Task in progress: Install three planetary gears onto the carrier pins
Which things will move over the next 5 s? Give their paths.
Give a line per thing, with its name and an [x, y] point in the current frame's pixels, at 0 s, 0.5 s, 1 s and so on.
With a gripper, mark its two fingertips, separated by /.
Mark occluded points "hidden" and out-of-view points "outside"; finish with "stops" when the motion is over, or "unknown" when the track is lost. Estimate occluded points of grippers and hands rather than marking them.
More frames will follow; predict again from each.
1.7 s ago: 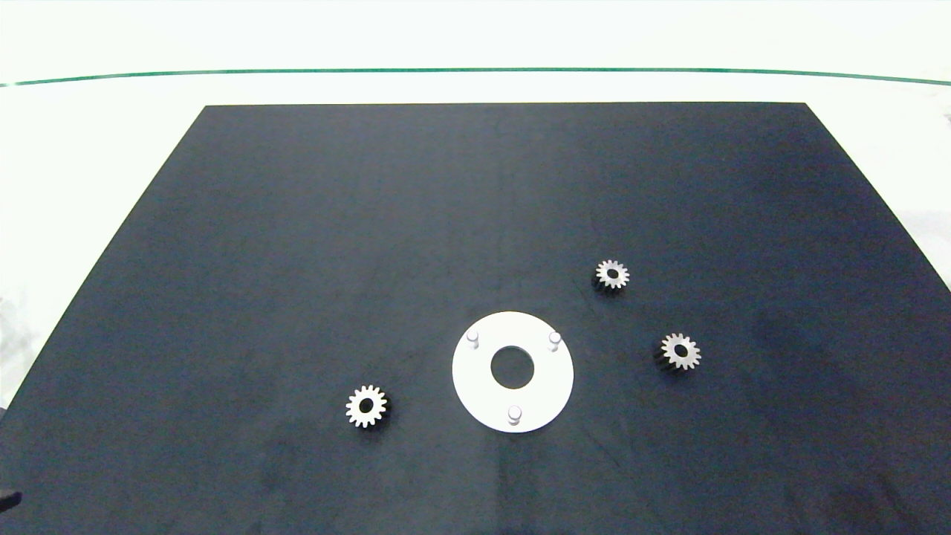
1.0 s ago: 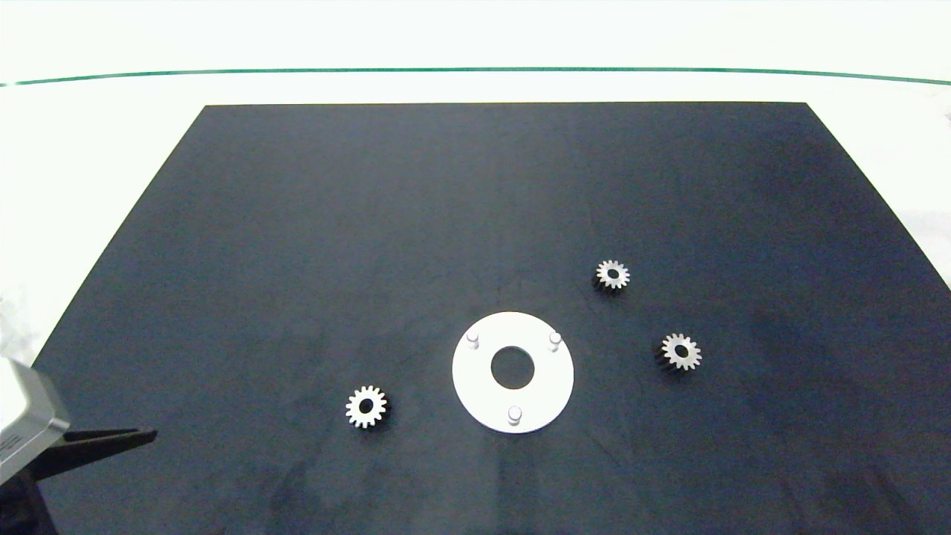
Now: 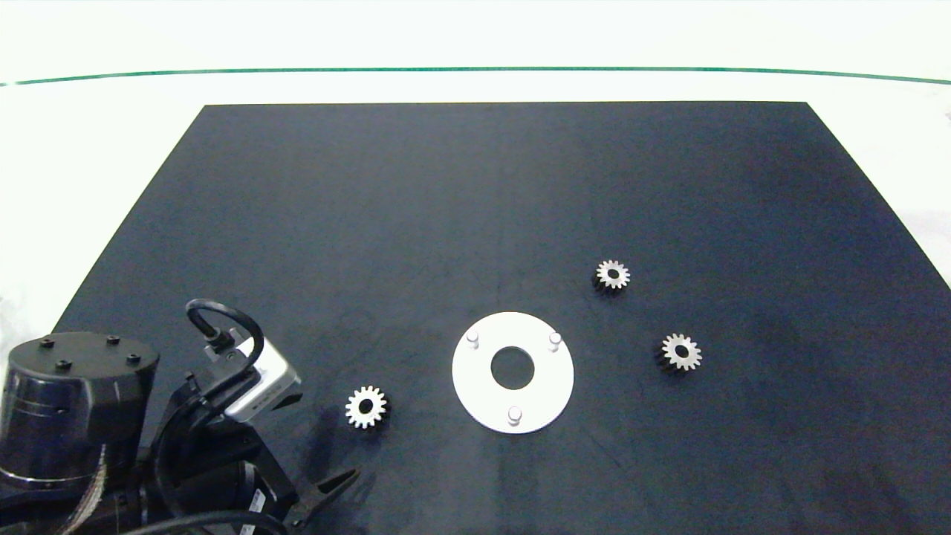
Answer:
small silver gear: [367, 407] [367, 407] [367, 407] [367, 407] [367, 407] [367, 407] [367, 407] [368, 408] [374, 407] [391, 399] [408, 390]
robot's left gripper: [295, 395]/[355, 466] [315, 383]/[375, 449] [327, 376]/[387, 439] [334, 380]/[392, 442] [342, 381]/[392, 432] [346, 385]/[388, 426] [352, 392]/[384, 425] [359, 396]/[382, 420] [363, 403]/[377, 418] [374, 401]/[386, 413] [398, 387]/[410, 401]

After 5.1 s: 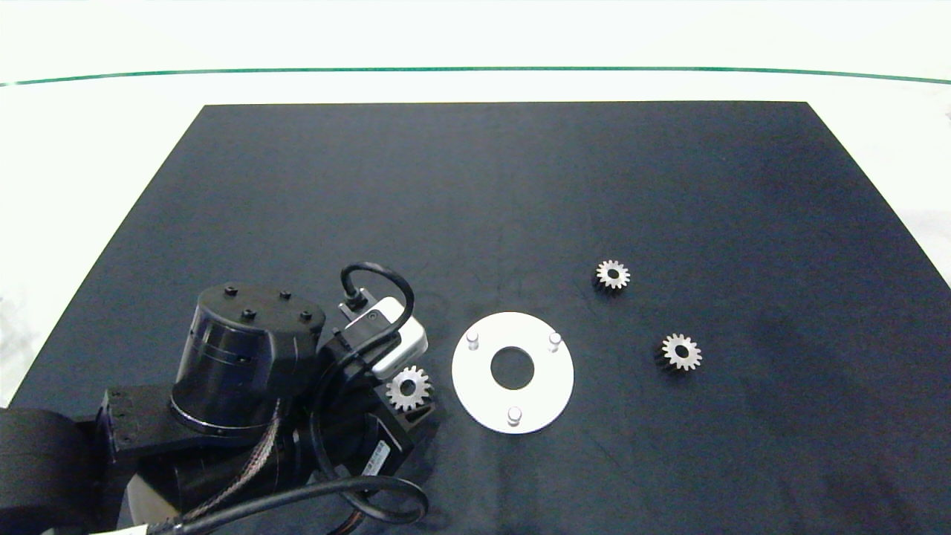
small silver gear: [410, 389] [443, 369] [464, 356] [477, 341] [478, 334] [480, 327] [471, 320] [470, 321] [470, 322] [465, 326] [460, 329]
robot's left gripper: [402, 383]/[414, 397] [435, 361]/[447, 375] [456, 347]/[468, 360] [470, 334]/[482, 347] [476, 331]/[488, 343] [469, 325]/[480, 337] [458, 319]/[469, 331] [453, 326]/[464, 337] [460, 318]/[472, 329] [457, 328]/[468, 340] [448, 325]/[459, 336]

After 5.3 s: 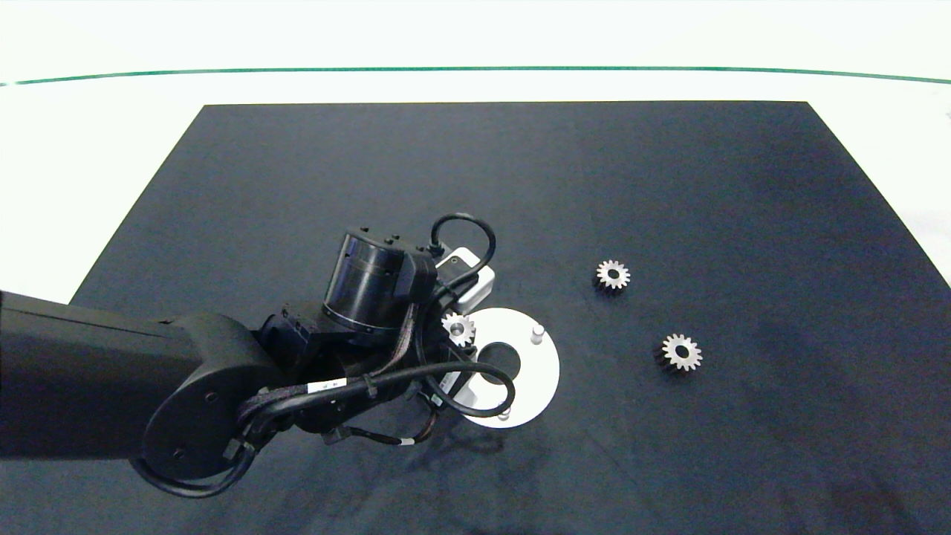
robot's left gripper: [426, 305]/[484, 363] [423, 309]/[481, 367] [388, 292]/[459, 349] [311, 280]/[399, 332] [237, 285]/[332, 334] [229, 300]/[324, 351] [228, 315]/[320, 367] [227, 326]/[317, 379] [227, 330]/[316, 384] [225, 330]/[315, 384] [222, 336]/[311, 389]
robot's right gripper: outside outside [950, 436]/outside [849, 409]/[937, 385] [767, 358]/[845, 334] [689, 372]/[753, 345] [668, 372]/[727, 341] [651, 371]/[709, 340] [652, 363]/[702, 333] [658, 358]/[698, 332] [659, 357]/[690, 335]

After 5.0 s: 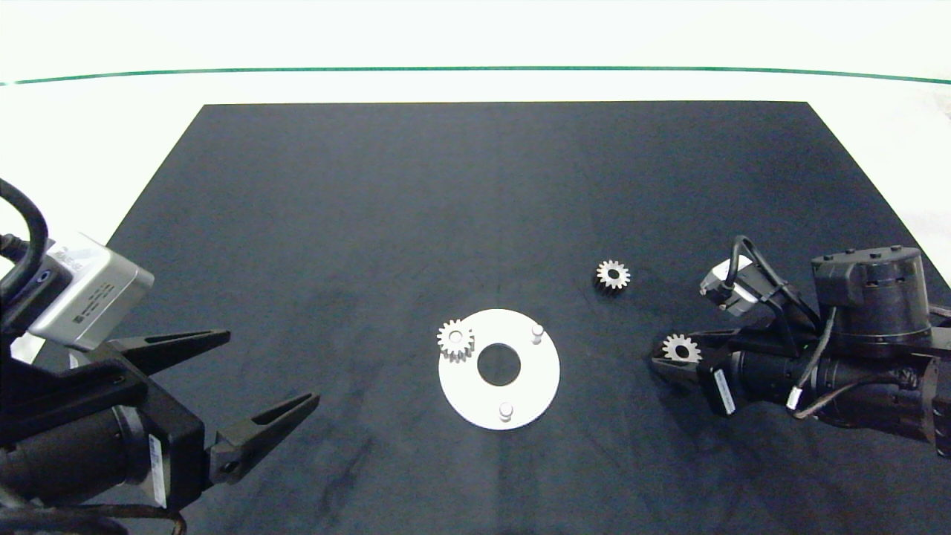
small silver gear: [679, 352] [680, 352] [681, 352] [678, 351] [664, 351] [596, 364] [536, 381] [514, 394] [513, 400] [509, 402] [506, 409]
robot's left gripper: [222, 336]/[311, 389] [221, 339]/[310, 393] [221, 344]/[309, 398] [196, 339]/[287, 395] [116, 332]/[213, 395] [7, 320]/[100, 392] outside/[11, 393] outside outside/[7, 400] outside/[3, 401] outside/[3, 433]
robot's right gripper: [659, 357]/[690, 335] [663, 356]/[685, 340] [667, 355]/[681, 344] [678, 366]/[689, 357] [651, 350]/[663, 340] [581, 369]/[592, 356] [520, 386]/[533, 372] [501, 398]/[513, 384] [501, 407]/[513, 392] [497, 404]/[508, 389] [488, 411]/[499, 396]

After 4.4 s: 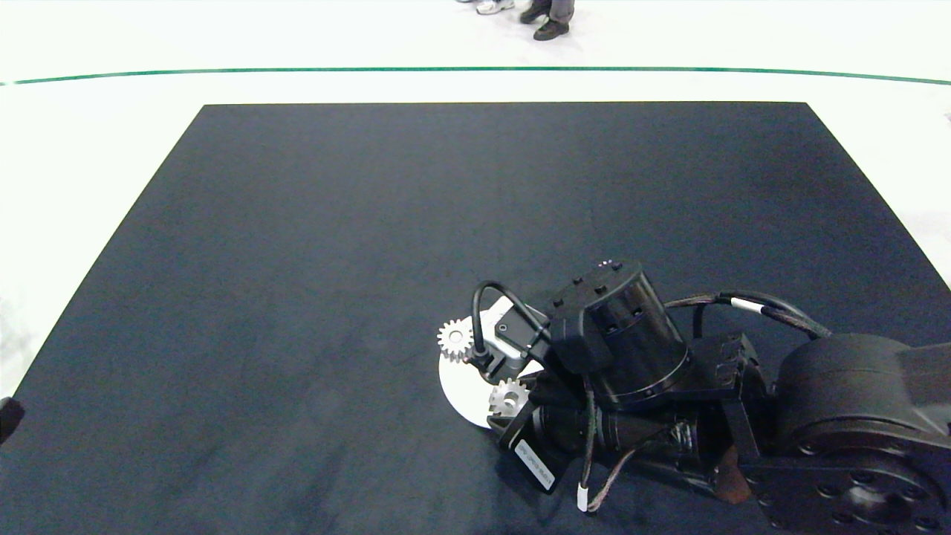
small silver gear: [510, 401] [507, 407] [504, 414] [502, 418] stops
robot's left gripper: outside/[4, 401] outside/[8, 434] outside outside outside outside outside outside stops
robot's right gripper: [499, 405]/[510, 391] [488, 410]/[499, 395] [492, 425]/[503, 409] [470, 457]/[527, 378] [468, 451]/[526, 373] [508, 394]/[567, 327] [563, 336]/[624, 286] [584, 306]/[645, 268] [592, 290]/[651, 258] stops

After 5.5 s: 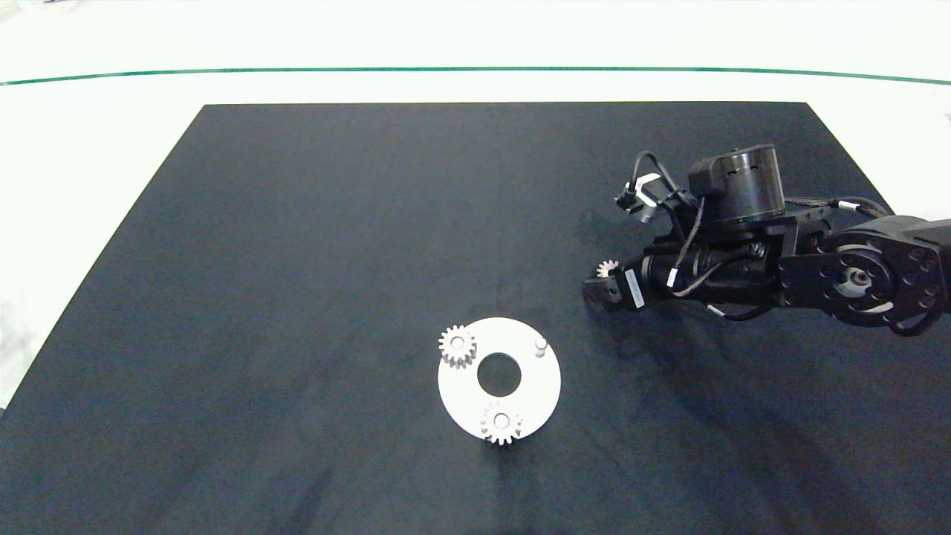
small silver gear: [612, 276] [612, 276] [613, 276] [614, 275] [611, 277] [593, 280] [567, 298] [544, 327] [539, 336] stops
robot's right gripper: [591, 279]/[638, 257] [592, 282]/[629, 263] [596, 280]/[625, 265] [601, 279]/[620, 269] [604, 277]/[617, 271] [582, 278]/[595, 270] [555, 301]/[569, 291] [531, 333]/[545, 321] [529, 341]/[543, 329] [534, 344]/[547, 332] [512, 369]/[570, 314]

